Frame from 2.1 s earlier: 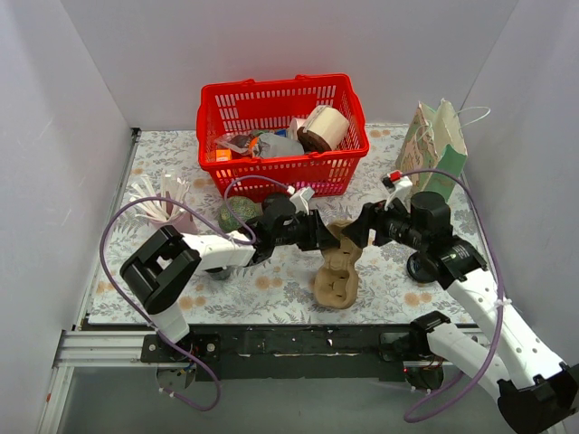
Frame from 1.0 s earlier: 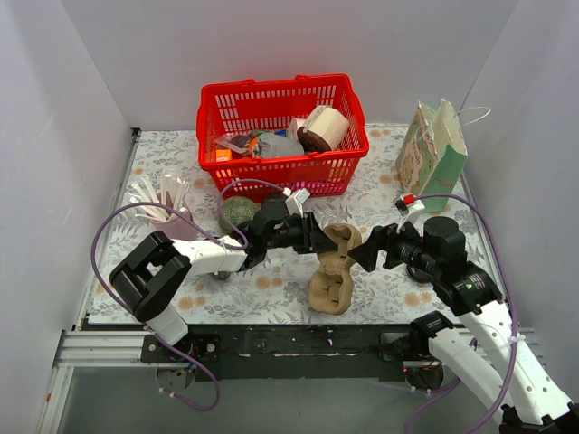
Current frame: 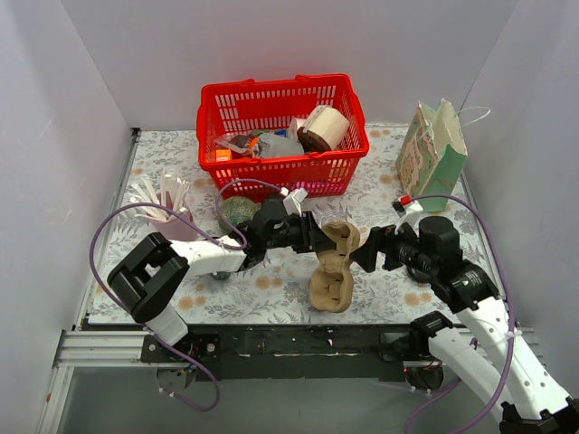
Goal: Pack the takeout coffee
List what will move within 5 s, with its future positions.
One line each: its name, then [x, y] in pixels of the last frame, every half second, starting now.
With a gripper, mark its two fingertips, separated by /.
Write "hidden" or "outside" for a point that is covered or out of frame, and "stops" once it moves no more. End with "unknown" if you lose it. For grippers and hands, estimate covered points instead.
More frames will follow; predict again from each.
robot's right gripper: [351, 253]/[374, 246] [345, 249]/[367, 242] [342, 248]/[364, 242] [353, 241]/[378, 238] [354, 246]/[379, 242] [352, 248]/[377, 243] [353, 249]/[378, 245] [347, 247]/[370, 243] [341, 244]/[363, 242] stops

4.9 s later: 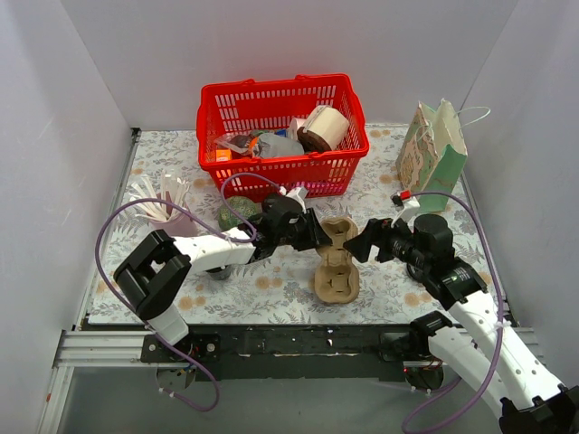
robot's left gripper: [326, 242]/[331, 241] [323, 243]/[328, 242] [323, 242]/[328, 240] [319, 243]/[325, 241] [317, 240]/[323, 238] [316, 240]/[322, 238] [315, 240]/[321, 238] stops
robot's right gripper: [344, 243]/[366, 238] [334, 249]/[352, 244] [334, 246]/[352, 242] [332, 245]/[350, 243] [332, 244]/[350, 243] [329, 240]/[345, 242] [329, 238]/[346, 241] [326, 235]/[343, 238] [331, 233]/[348, 236] [328, 236]/[344, 239] [324, 235]/[340, 238]

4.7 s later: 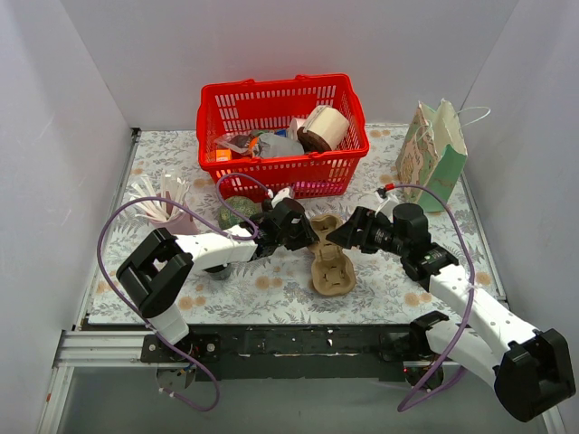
robot's left gripper: [312, 241]/[318, 238] [309, 242]/[315, 240] [311, 243]/[318, 240] [309, 242]/[315, 240] [310, 243]/[321, 240] [306, 242]/[313, 240] [306, 245]/[312, 243] [301, 240]/[326, 233] [295, 229]/[321, 224] [303, 208]/[331, 205] [311, 217]/[339, 223]
robot's right gripper: [327, 236]/[343, 239] [321, 236]/[337, 239] [320, 237]/[339, 240] [326, 235]/[336, 235] [334, 238]/[334, 238] [329, 242]/[329, 242] [326, 246]/[326, 246] [328, 242]/[328, 242] stops

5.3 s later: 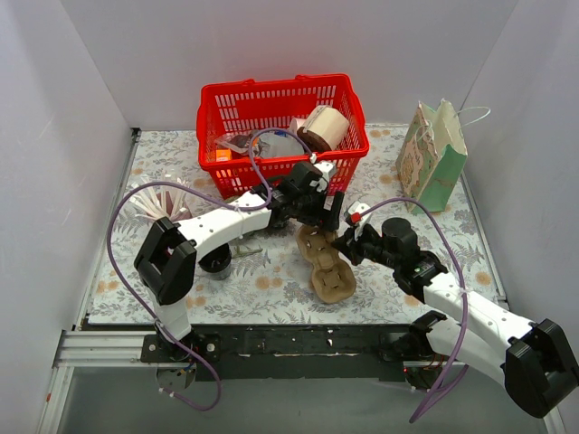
brown cardboard cup carrier: [327, 262] [327, 263] [329, 264] [333, 264] [336, 265] [338, 263] [340, 260] stops
robot's left gripper: [310, 217]/[338, 226] [310, 218]/[336, 229] [313, 216]/[337, 227] [318, 218]/[340, 226] [315, 222]/[336, 228] [311, 217]/[336, 223] [311, 207]/[340, 212] [302, 200]/[329, 202] [290, 237]/[307, 231] [293, 245]/[308, 236] [298, 250]/[311, 241]
robot's right gripper: [332, 242]/[332, 242] [332, 242]/[332, 242] [334, 243]/[334, 243] [336, 242]/[336, 242] [335, 242]/[335, 242] [339, 239]/[339, 239] [345, 239]/[345, 239] stops

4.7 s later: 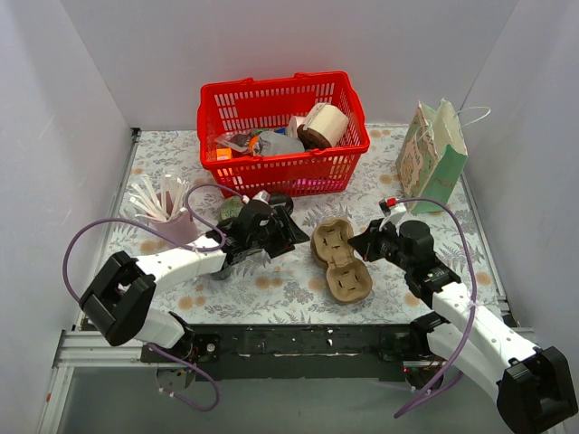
brown cardboard cup carrier: [341, 259] [341, 259] [343, 259] [345, 259] [347, 259] [348, 259] [351, 260] [352, 265] stops
robot's left gripper: [294, 246]/[308, 238] [302, 248]/[315, 239] [302, 258]/[317, 250] [305, 256]/[320, 249] [306, 253]/[321, 247] [307, 251]/[321, 245] [304, 250]/[323, 245] [306, 253]/[327, 249] [305, 258]/[327, 253] [301, 251]/[328, 245] [308, 241]/[336, 239]
robot's right gripper: [350, 239]/[350, 239] [349, 239]/[349, 239] [348, 240]/[348, 240] [351, 237]/[351, 237] [351, 236]/[351, 236] [355, 231]/[355, 231] [356, 235]/[356, 235] [363, 242]/[363, 242] [359, 241]/[376, 242] [365, 261]/[384, 265] [365, 284]/[378, 287]

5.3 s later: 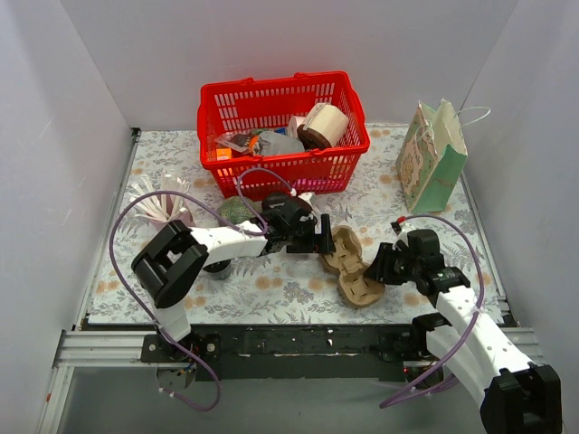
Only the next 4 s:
brown cardboard cup carrier: [351, 266] [344, 252] [341, 243] [343, 243] [345, 241] [340, 245] [334, 247] stops
robot's left gripper: [309, 249]/[335, 249] [301, 260]/[322, 257] [293, 261]/[322, 257] [320, 234]/[341, 250] [320, 236]/[342, 254] [300, 235]/[325, 252] [329, 233]/[344, 257] [350, 241]/[354, 267] [352, 250]/[356, 272]
robot's right gripper: [365, 273]/[373, 273] [356, 256]/[367, 255] [352, 223]/[377, 221] [367, 251]/[389, 264] [368, 250]/[387, 262] [369, 250]/[379, 255] [363, 243]/[369, 244] [365, 233]/[387, 237] [376, 238]/[396, 247]

